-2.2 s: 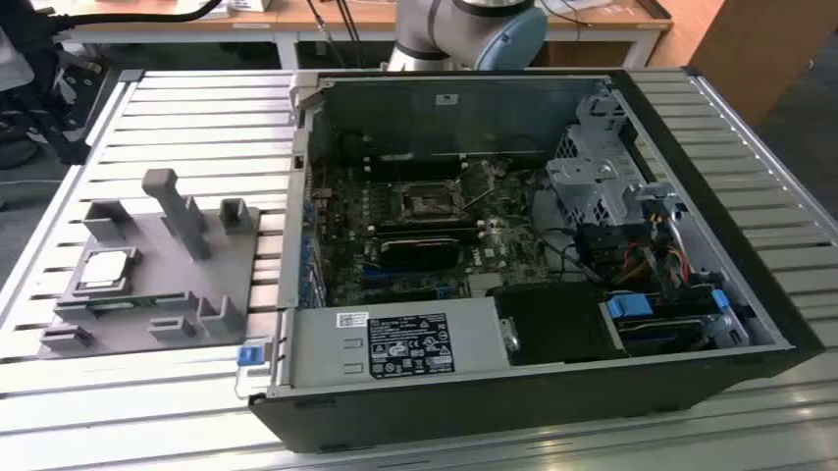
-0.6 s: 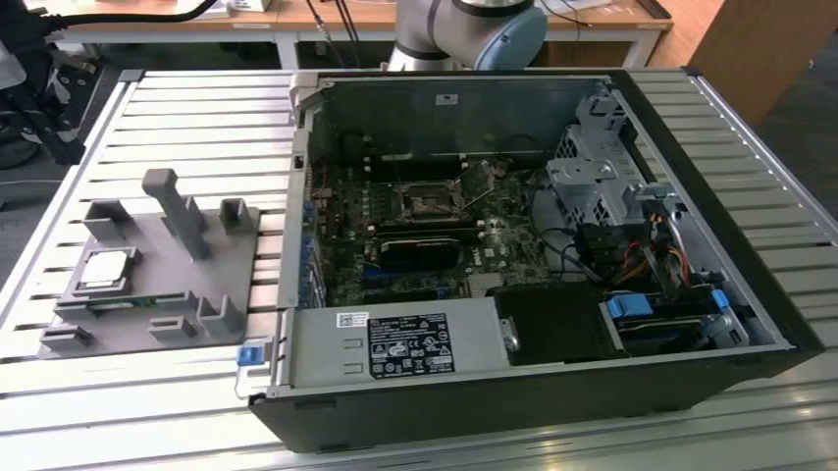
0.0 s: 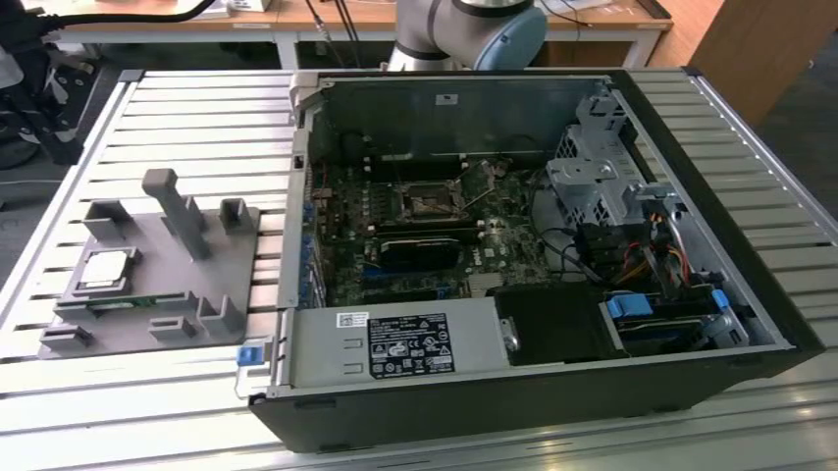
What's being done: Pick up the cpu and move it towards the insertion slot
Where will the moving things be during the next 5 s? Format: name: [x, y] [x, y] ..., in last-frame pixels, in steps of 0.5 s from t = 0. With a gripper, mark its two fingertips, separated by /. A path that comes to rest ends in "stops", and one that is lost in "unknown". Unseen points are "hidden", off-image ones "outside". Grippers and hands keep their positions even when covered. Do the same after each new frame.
gripper: [77, 157]/[76, 157] [73, 157]/[73, 157] [66, 158]/[66, 158] [61, 161]/[60, 161] [58, 165]/[58, 165] [56, 170]/[56, 170] [63, 177]/[48, 178] [73, 182]/[38, 184] [84, 186]/[27, 189] [91, 191]/[25, 194] [95, 196]/[30, 200]

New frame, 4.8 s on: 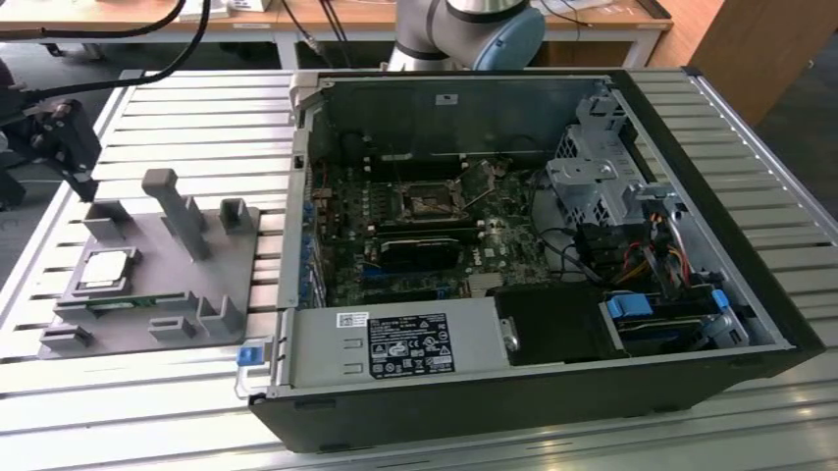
gripper: [94, 194]/[28, 198] [97, 199]/[32, 203] [100, 204]/[36, 208] [104, 210]/[41, 214] [105, 216]/[43, 220] [103, 221]/[42, 225] [103, 226]/[43, 230] [105, 231]/[45, 235] [106, 236]/[48, 240] [108, 240]/[50, 244] [110, 244]/[53, 248]

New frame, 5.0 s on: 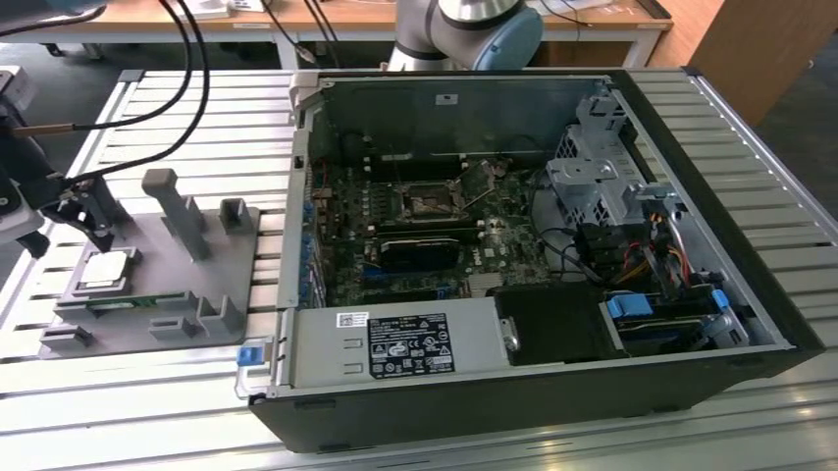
gripper: [110, 244]/[53, 248] [114, 249]/[58, 253] [117, 251]/[61, 255] [120, 253]/[65, 257] [121, 255]/[67, 259] [123, 257]/[68, 261] [124, 258]/[70, 262] [126, 260]/[72, 264] stops

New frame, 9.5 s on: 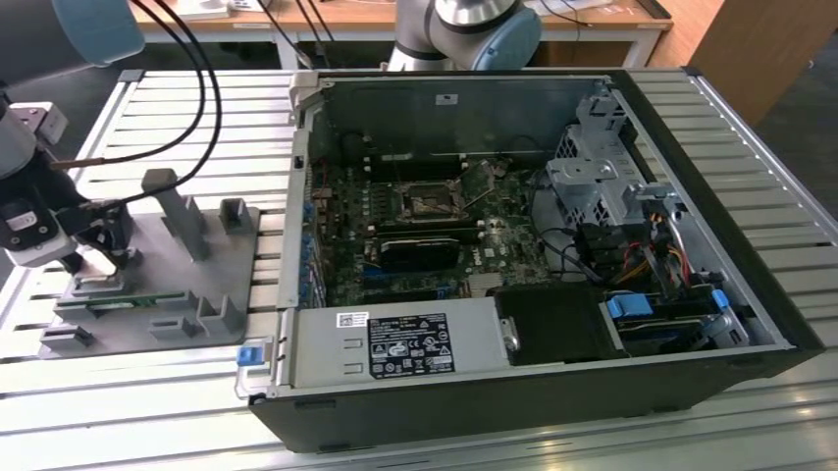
silver square CPU: [98, 263] [96, 261] [93, 259] [91, 256] [88, 254] [86, 252] [83, 249] [80, 247] [77, 244] [74, 242] [72, 239]
gripper: [124, 261]/[85, 264] [122, 259]/[83, 261] [120, 257]/[81, 260] [118, 254]/[79, 257] [116, 252]/[77, 255] [114, 250]/[74, 253] [112, 247]/[72, 250] [109, 244]/[69, 247] [107, 241]/[66, 244] [104, 238]/[63, 241] [102, 236]/[60, 238]

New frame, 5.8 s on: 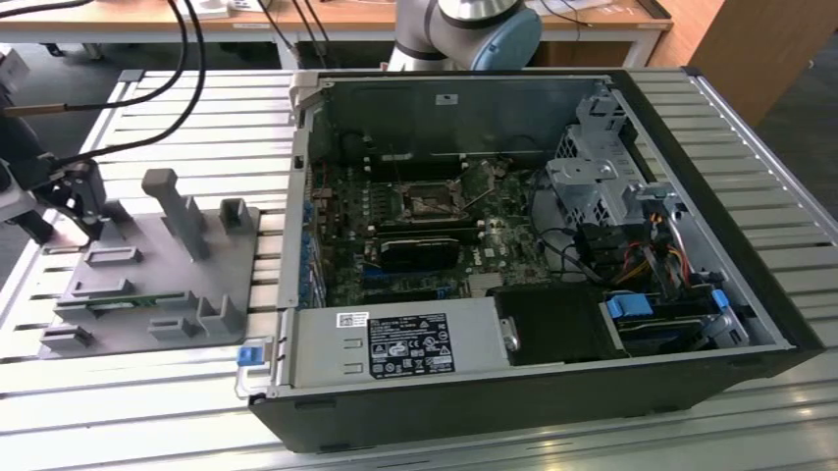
silver square CPU: [67, 234] [63, 231] [60, 227] [57, 223] [53, 219] [48, 214] [42, 208] [35, 202] [29, 196] [21, 190] [16, 184]
gripper: [98, 231]/[56, 234] [96, 228]/[53, 231] [93, 225]/[49, 227] [89, 221]/[45, 224] [86, 217]/[42, 220] [82, 212]/[36, 215] [76, 206]/[30, 209] [71, 199]/[24, 202] [65, 193]/[18, 196] [59, 186]/[11, 189] [53, 178]/[3, 181]

